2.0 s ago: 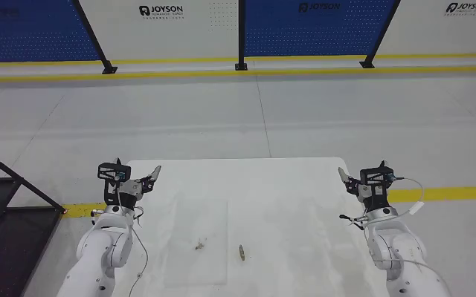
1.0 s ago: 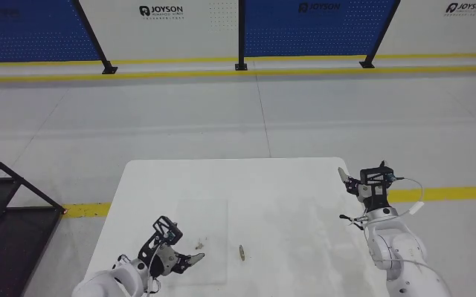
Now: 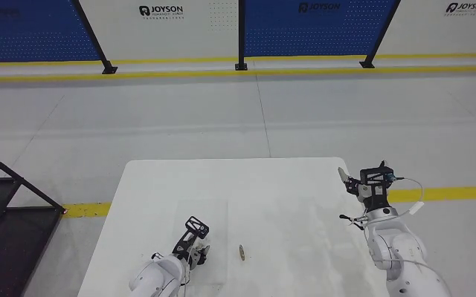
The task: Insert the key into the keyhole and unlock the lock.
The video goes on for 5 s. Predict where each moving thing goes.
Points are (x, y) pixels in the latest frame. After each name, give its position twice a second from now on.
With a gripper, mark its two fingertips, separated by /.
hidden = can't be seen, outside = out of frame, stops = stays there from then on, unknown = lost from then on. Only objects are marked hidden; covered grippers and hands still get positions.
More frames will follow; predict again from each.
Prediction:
small silver key: (199, 244) (199, 244) hidden (196, 229) (186, 218) (186, 218) (186, 218) (184, 214) (183, 211) (185, 209) (190, 206)
brass padlock: (242, 252) (242, 252) (242, 252) (242, 252) (242, 252) (242, 252) (242, 252) (248, 240) (253, 227) (258, 215) (259, 213)
robot's left gripper: (195, 237)/(212, 249) (198, 238)/(207, 245) (200, 237)/(200, 237) (201, 221)/(202, 221) (183, 213)/(183, 213) (183, 213)/(183, 213) (183, 213)/(183, 213) (183, 213)/(183, 213) (176, 204)/(176, 204) (176, 203)/(176, 203) (182, 201)/(182, 201)
robot's right gripper: (335, 169)/(383, 163) (335, 169)/(383, 163) (335, 169)/(383, 163) (335, 169)/(383, 163) (303, 196)/(344, 181) (248, 263)/(275, 228) (234, 273)/(252, 243) (240, 250)/(240, 249) (249, 222)/(250, 222) (257, 212)/(258, 211) (256, 212)/(257, 211)

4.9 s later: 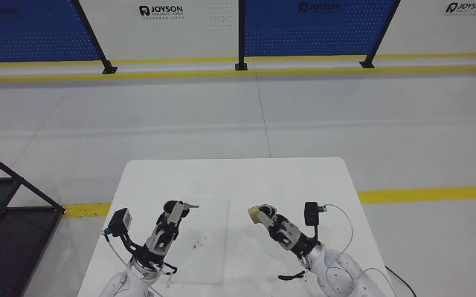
small silver key: (190, 206) (187, 206) (203, 207) (220, 208) (233, 208) (236, 206) (238, 204) (240, 203) (241, 203) stops
brass padlock: (260, 214) (254, 209) (256, 206) (258, 203) stops
robot's left gripper: (182, 201)/(182, 201) (177, 201)/(177, 201) (198, 209)/(197, 209) (217, 206)/(217, 206) (226, 204)/(226, 204) (227, 203)/(227, 203) (230, 200)/(229, 201) (230, 198)/(230, 198) (231, 197)/(231, 198) (234, 198)/(234, 198) (236, 199)/(236, 199)
robot's right gripper: (256, 212)/(257, 211) (251, 206)/(252, 206) (255, 199)/(255, 199) stops

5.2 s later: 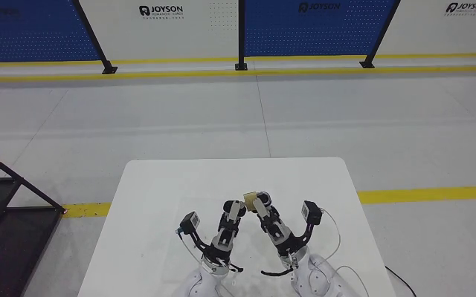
small silver key: (245, 203) (247, 203) (247, 203) (247, 205) (247, 206) (249, 209) (250, 211) (250, 213) (251, 215) (251, 214) (255, 206)
robot's left gripper: (238, 200)/(238, 200) (233, 197)/(230, 210) (237, 201)/(237, 208) (239, 205)/(239, 206) (239, 204)/(239, 205) (243, 210)/(243, 210) (245, 214)/(246, 214) (247, 215)/(247, 216) (249, 215)/(250, 216) (250, 216)/(251, 216) (220, 206)/(241, 240)

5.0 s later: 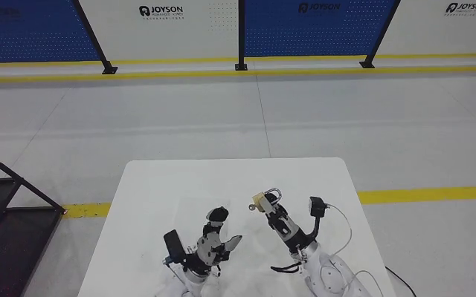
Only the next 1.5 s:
small silver key: (255, 206) (219, 234) (211, 238) (210, 235)
brass padlock: (266, 200) (223, 225) (214, 228) (213, 225)
robot's left gripper: (220, 206)/(241, 240) (174, 215)/(182, 245) (166, 214)/(173, 239) (166, 214)/(173, 239)
robot's right gripper: (259, 197)/(259, 197) (214, 226)/(215, 225) (201, 242)/(215, 232) (205, 244)/(235, 220)

